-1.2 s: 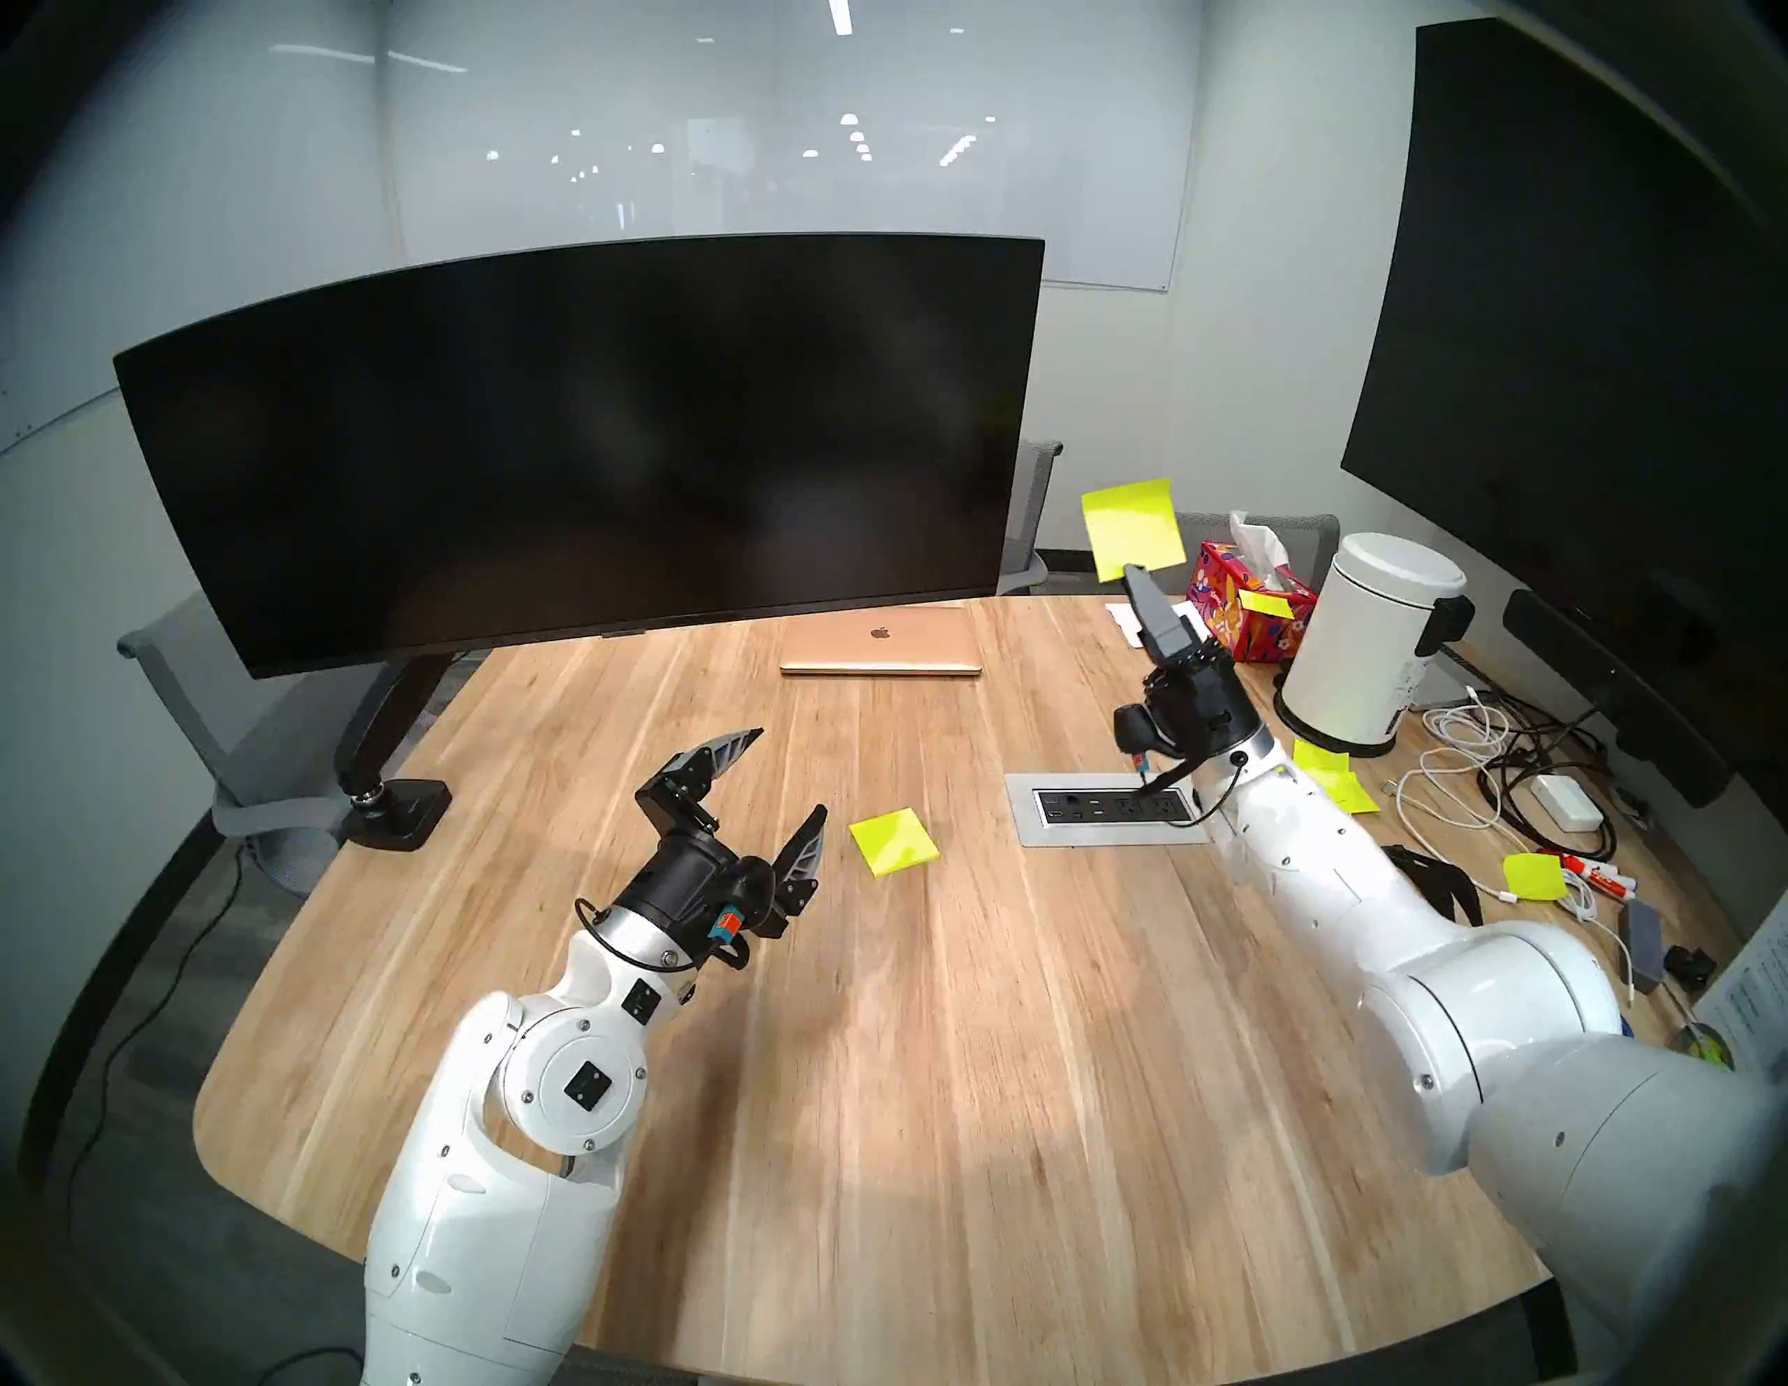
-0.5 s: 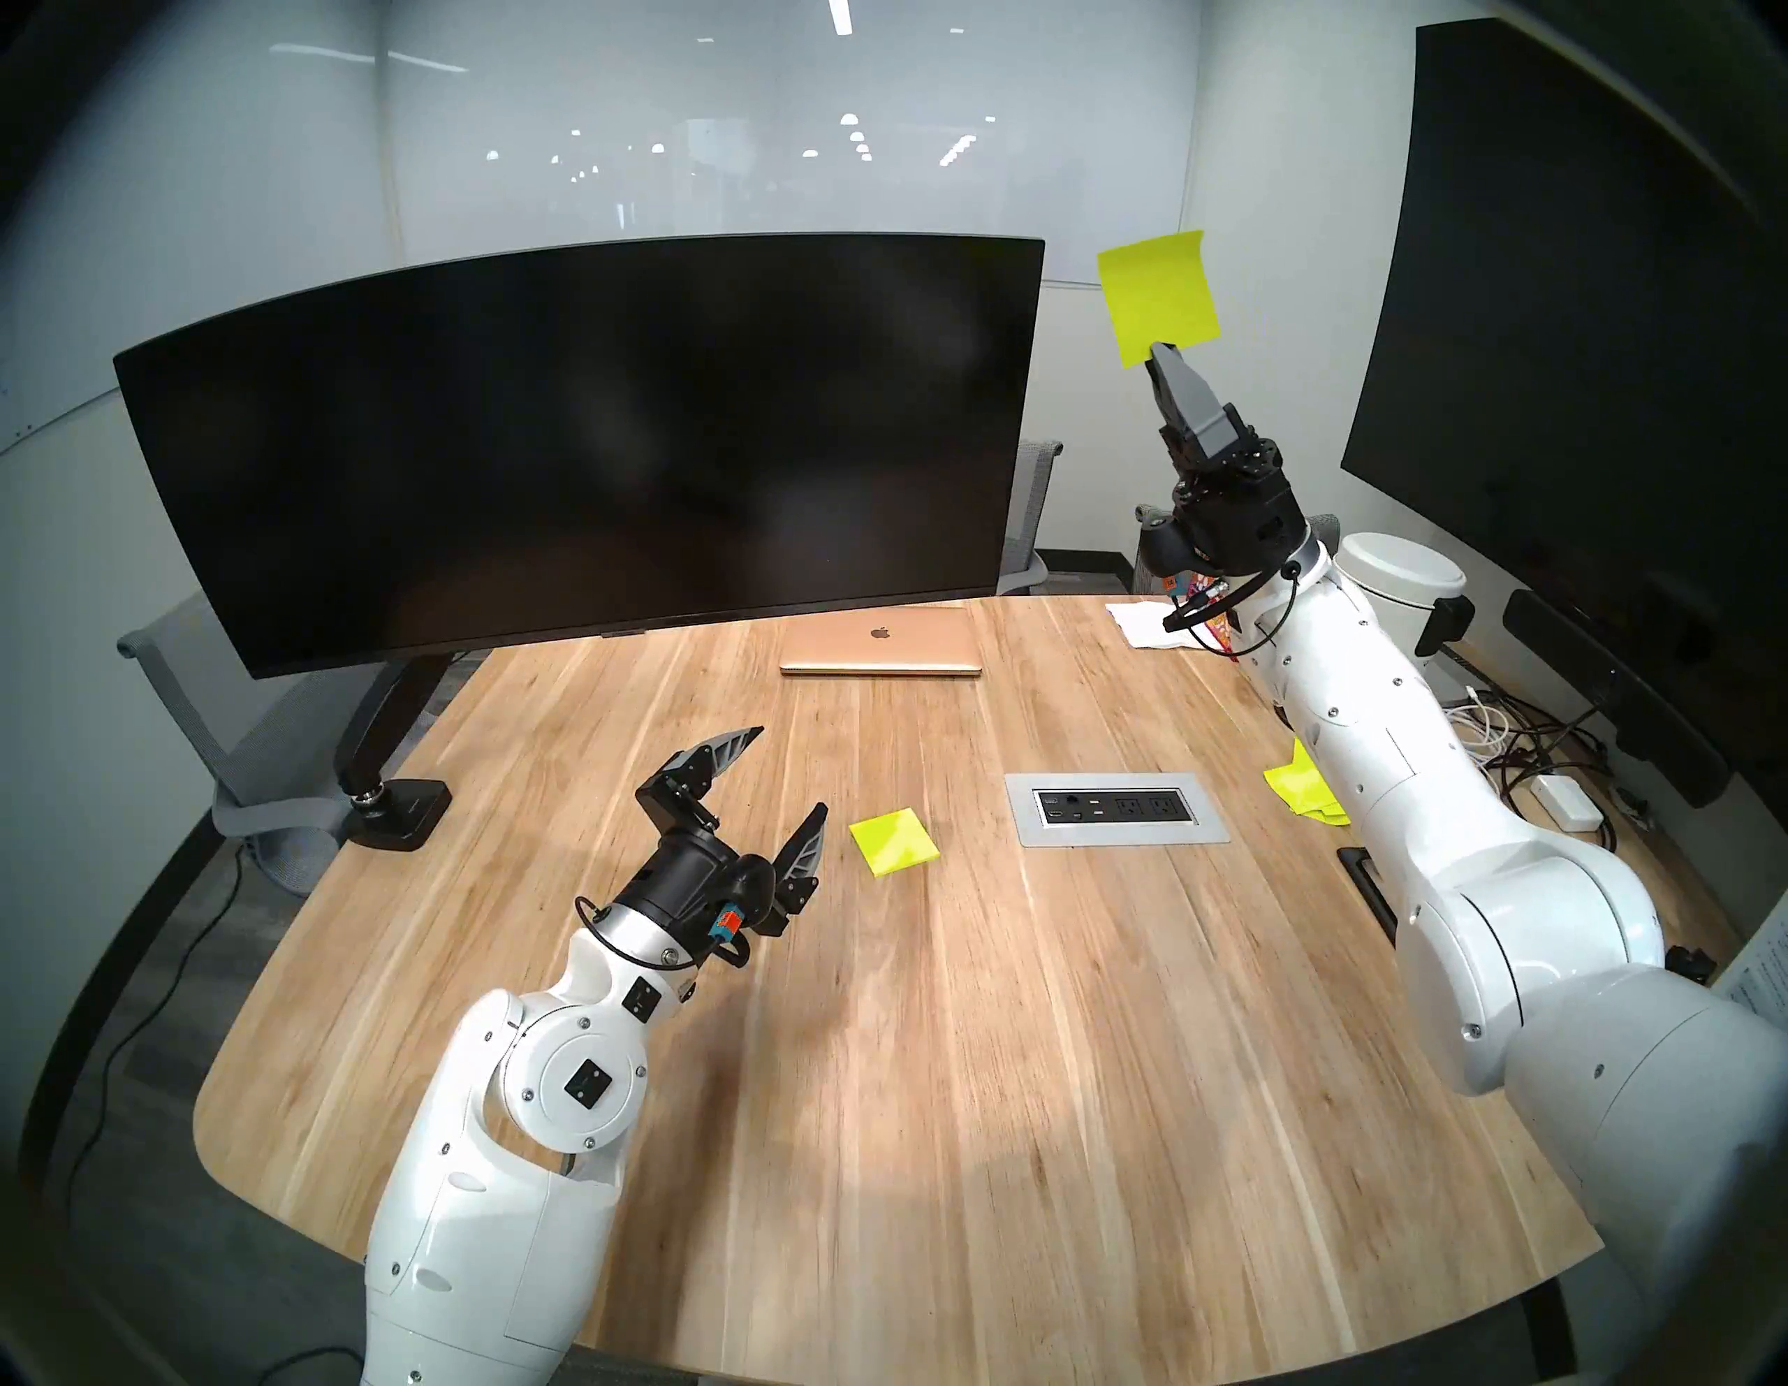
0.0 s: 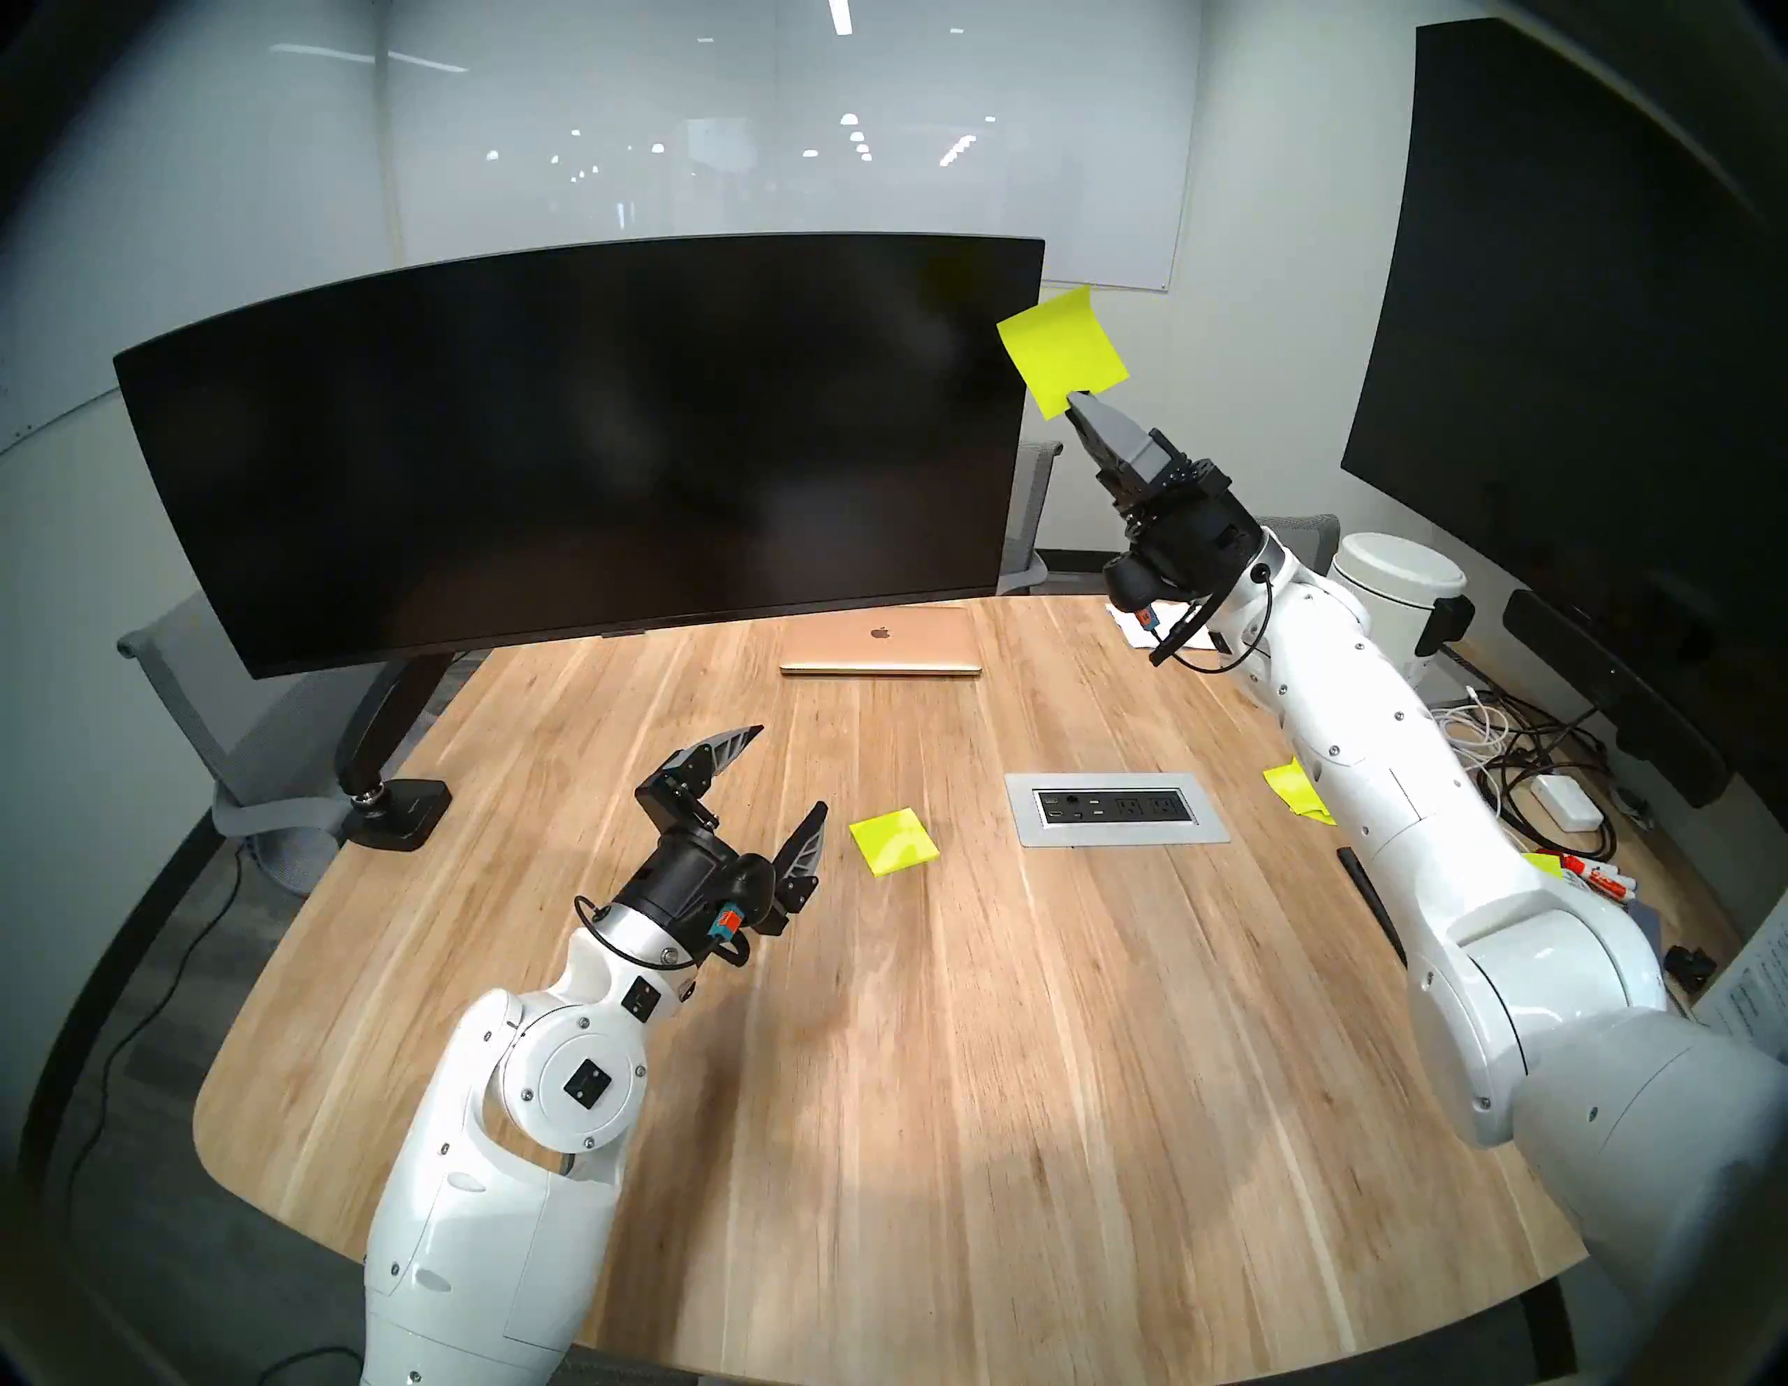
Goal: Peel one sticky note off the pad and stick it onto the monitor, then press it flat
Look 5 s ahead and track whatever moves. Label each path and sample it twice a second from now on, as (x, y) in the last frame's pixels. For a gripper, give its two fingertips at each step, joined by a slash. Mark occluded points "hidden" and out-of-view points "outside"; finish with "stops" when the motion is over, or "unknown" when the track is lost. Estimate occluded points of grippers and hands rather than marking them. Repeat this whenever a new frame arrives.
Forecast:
yellow sticky note: (1062, 352) (1042, 382) (1029, 402) (1017, 416) (1003, 430) (989, 444) (977, 463) stops
robot's right gripper: (1083, 393)/(1081, 394) (1064, 419)/(1063, 421) (1046, 432)/(1045, 434) (1021, 453)/(1021, 455) (997, 453)/(997, 454) (1004, 469)/(1004, 470) (992, 491)/(992, 493) (986, 496)/(986, 498) stops

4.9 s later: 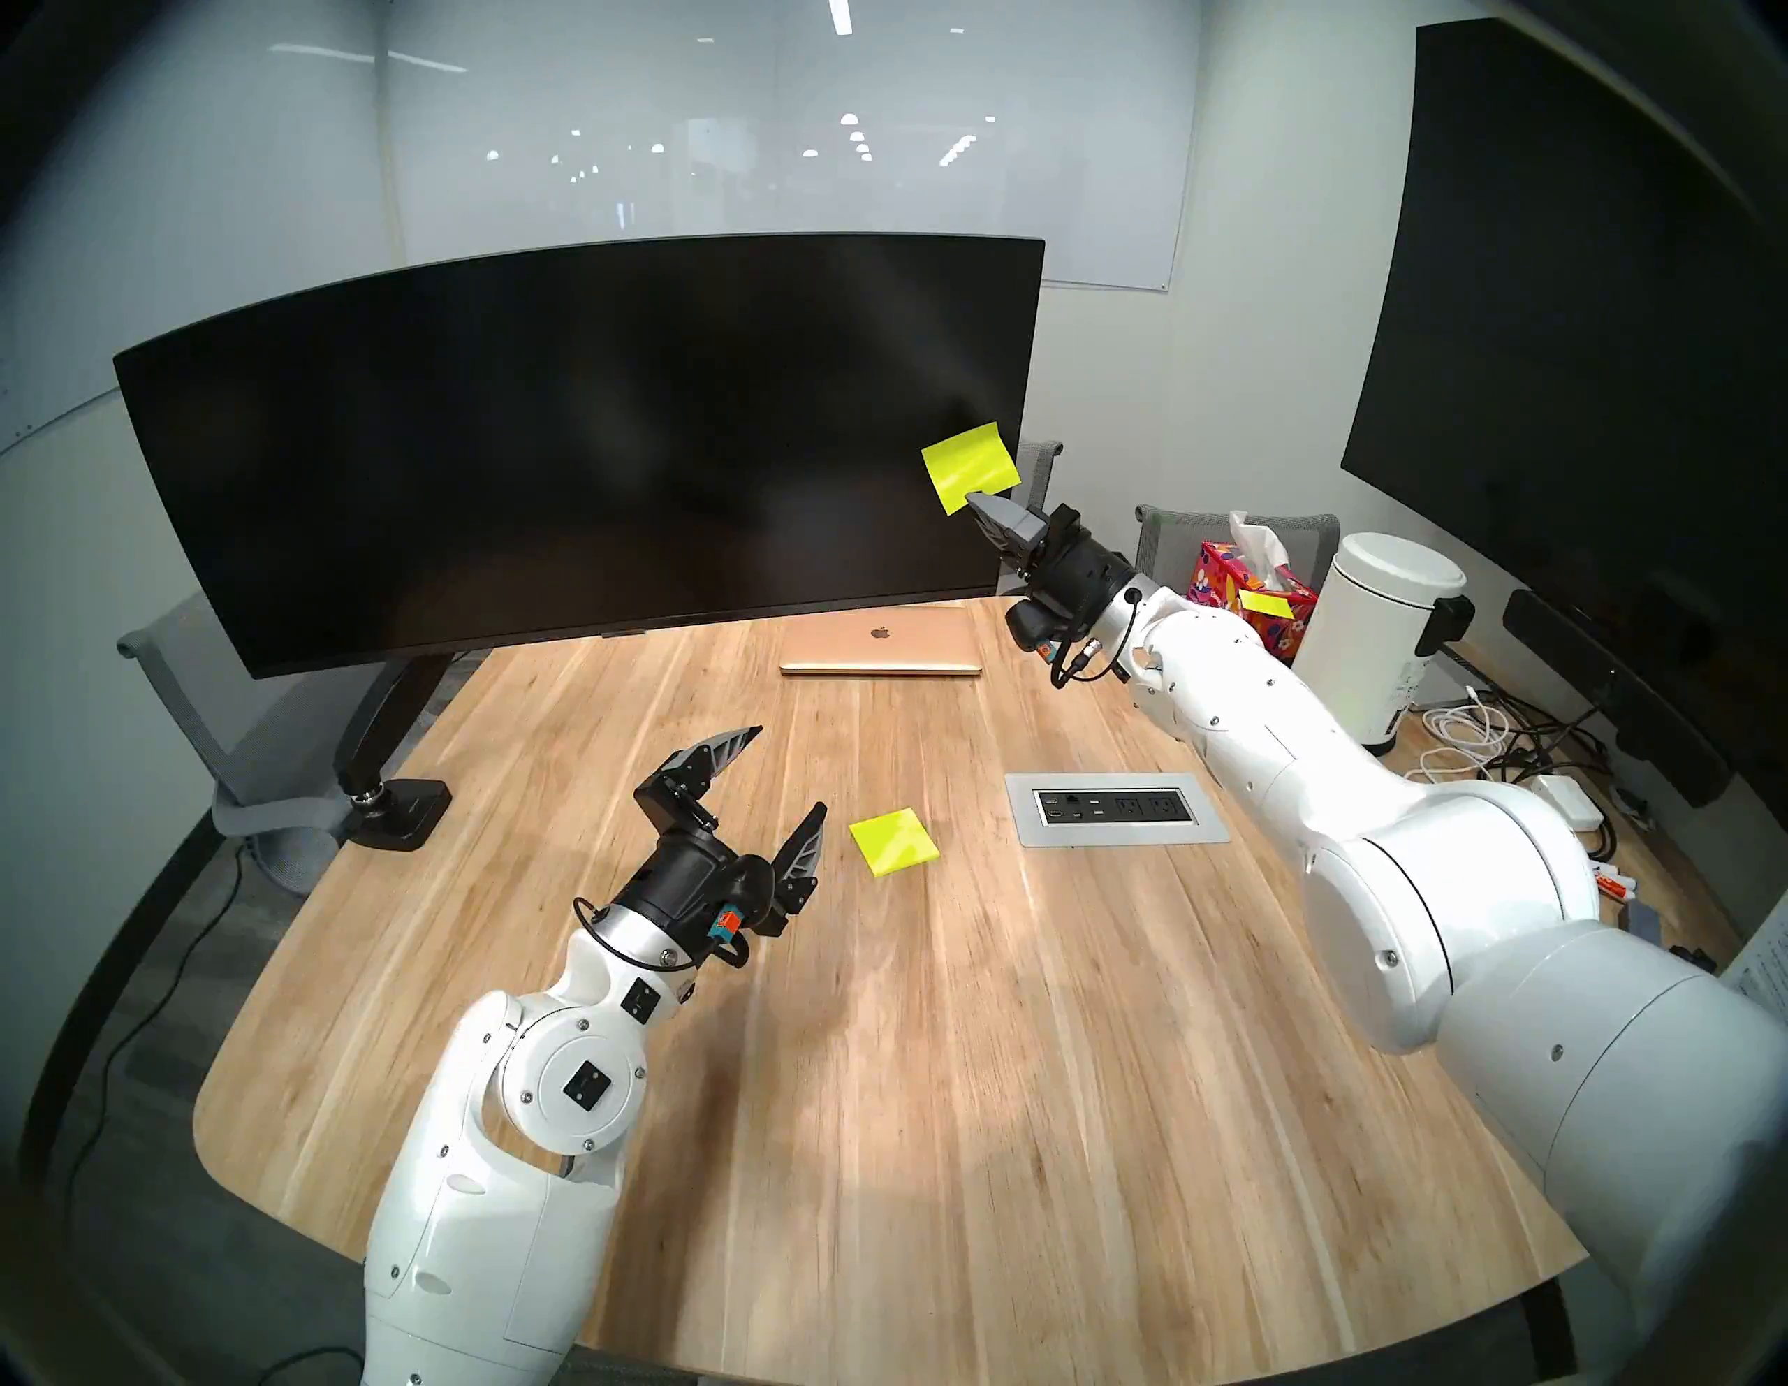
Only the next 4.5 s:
robot's right gripper: (975, 493)/(975, 495) (970, 494)/(969, 496) (958, 483)/(959, 513) (972, 467)/(966, 514) (972, 508)/(962, 554) (966, 549)/(956, 593) (959, 580)/(952, 622) (994, 591)/(978, 634) (1001, 584)/(984, 628) unknown

